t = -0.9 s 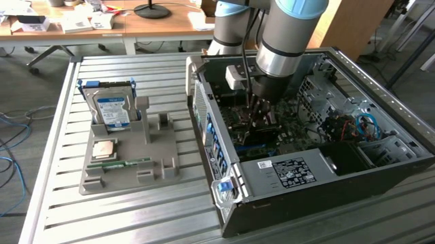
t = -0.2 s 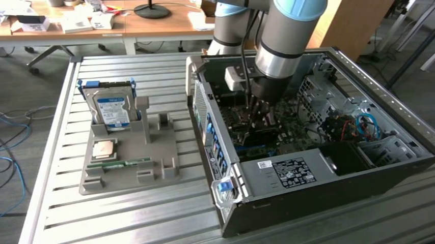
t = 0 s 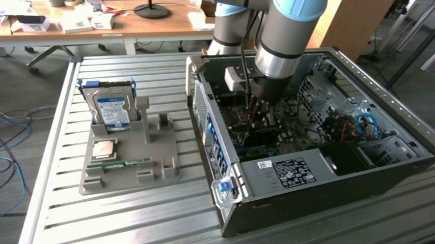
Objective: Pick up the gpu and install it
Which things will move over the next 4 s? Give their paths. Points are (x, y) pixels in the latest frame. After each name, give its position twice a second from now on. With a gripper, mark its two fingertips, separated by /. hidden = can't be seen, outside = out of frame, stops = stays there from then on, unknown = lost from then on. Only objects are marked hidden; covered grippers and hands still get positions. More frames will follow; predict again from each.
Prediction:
gripper: (252, 129)/(253, 129) (252, 129)/(252, 130) (252, 128)/(253, 128) (254, 125)/(254, 125) (254, 122)/(254, 122) (255, 120)/(255, 120) (256, 117)/(256, 117) stops

